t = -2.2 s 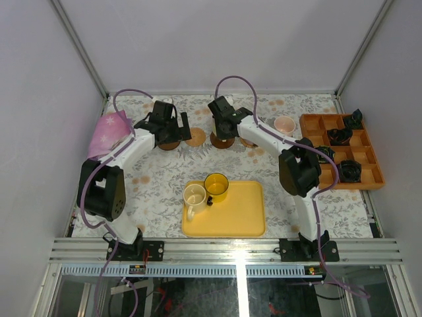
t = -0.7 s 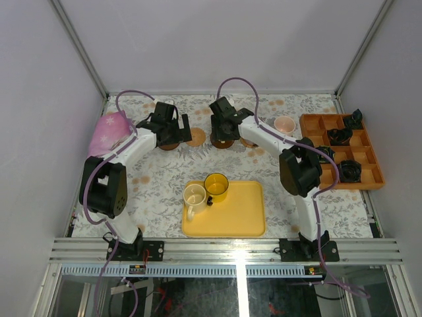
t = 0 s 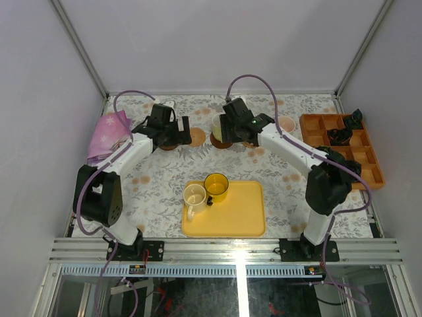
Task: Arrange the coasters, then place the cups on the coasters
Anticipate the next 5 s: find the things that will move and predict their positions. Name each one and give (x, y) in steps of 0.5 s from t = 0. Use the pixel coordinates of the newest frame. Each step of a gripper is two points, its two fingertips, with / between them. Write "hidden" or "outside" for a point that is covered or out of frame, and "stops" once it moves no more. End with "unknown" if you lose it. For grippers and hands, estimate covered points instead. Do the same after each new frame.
cream mug: (195, 199) (195, 199) (195, 199) (195, 199) (195, 199) (193, 197) (192, 194) hidden (190, 123) (188, 120) (188, 119)
robot's left gripper: (170, 142)/(191, 140) (178, 160)/(199, 161) (177, 189)/(199, 189) (179, 209)/(202, 209) (180, 210)/(197, 211) (187, 211)/(191, 211) (188, 210)/(190, 210) (188, 187)/(191, 187) (180, 157)/(182, 157) (185, 133)/(187, 133) (187, 132)/(189, 132)
robot's right gripper: (225, 138)/(237, 137) (236, 144)/(247, 141) (236, 143)/(248, 140) (238, 141)/(250, 139) (240, 141)/(251, 138) (240, 143)/(252, 140) (240, 145)/(251, 142) (243, 142)/(251, 140) (257, 130)/(265, 129) (264, 120)/(271, 120) (261, 120)/(267, 120)

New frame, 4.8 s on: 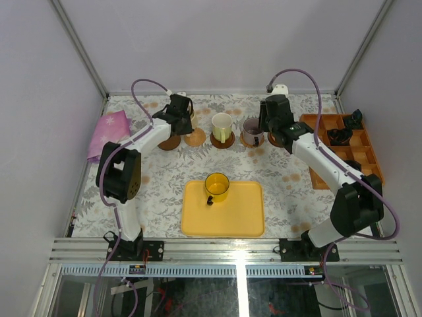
cream mug: (186, 117) (192, 125) (193, 129) stops
robot's left gripper: (186, 130)/(188, 130) (189, 137)/(191, 137) (191, 140)/(193, 140) (191, 141)/(193, 141) (190, 142)/(192, 141) (190, 143)/(192, 143) (189, 142)/(192, 142) (181, 140)/(197, 139) (178, 144)/(195, 143) (176, 144)/(193, 142) (173, 143)/(190, 140)
robot's right gripper: (262, 120)/(269, 120) (258, 120)/(265, 120) (257, 120)/(264, 120) (256, 121)/(263, 121) (256, 121)/(262, 121) (256, 122)/(262, 122) (254, 123)/(260, 123) (253, 123)/(259, 123) (253, 127)/(259, 127) stops

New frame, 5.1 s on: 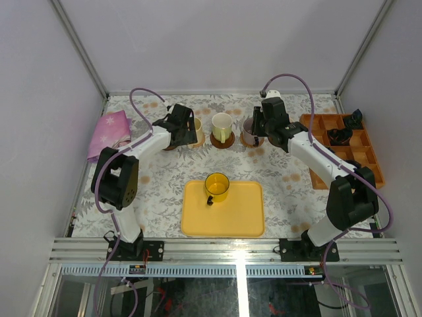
yellow mug with black handle: (216, 188) (216, 188) (216, 188) (216, 188) (216, 188) (217, 186) (214, 180) (189, 148) (167, 122) (165, 123) (168, 126)
robot's left gripper: (173, 144)/(190, 141) (180, 147)/(200, 145) (190, 181)/(212, 186) (195, 193)/(215, 202) (203, 194)/(218, 201) (210, 199)/(214, 201) (207, 195)/(209, 196) (197, 153)/(199, 154) (164, 132)/(166, 132) (162, 136)/(164, 135) (167, 136)/(169, 136)
robot's right gripper: (253, 127)/(258, 127) (253, 128)/(259, 128) (253, 135)/(265, 135) (253, 136)/(266, 136) (256, 139)/(269, 139) (257, 143)/(270, 143) (257, 143)/(270, 143) (259, 141)/(271, 141) (262, 126)/(274, 126) (262, 117)/(274, 117) (260, 119)/(272, 120)

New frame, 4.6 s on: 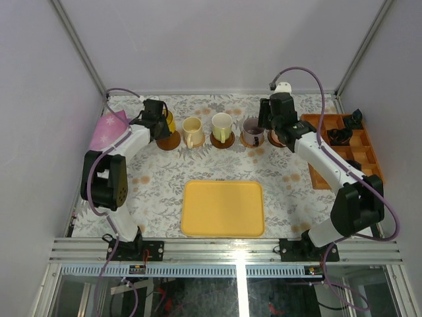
yellow mug with black handle: (164, 124) (168, 127) (168, 130) stops
robot's left gripper: (164, 134)/(166, 133) (168, 138)/(170, 138) (166, 141)/(168, 140) (164, 143)/(167, 143) (164, 143)/(167, 143) (161, 142)/(170, 141) (157, 144)/(166, 142) (154, 146)/(165, 143) (146, 134)/(167, 128) (117, 132)/(136, 117) (99, 137)/(118, 120)
robot's right gripper: (262, 117)/(273, 118) (260, 120)/(271, 120) (260, 121)/(271, 121) (258, 123)/(269, 123) (258, 123)/(269, 124) (257, 123)/(268, 123) (256, 124)/(267, 124) (255, 124)/(266, 124) (268, 118)/(287, 121) (320, 120)/(339, 133) (323, 121)/(341, 135)

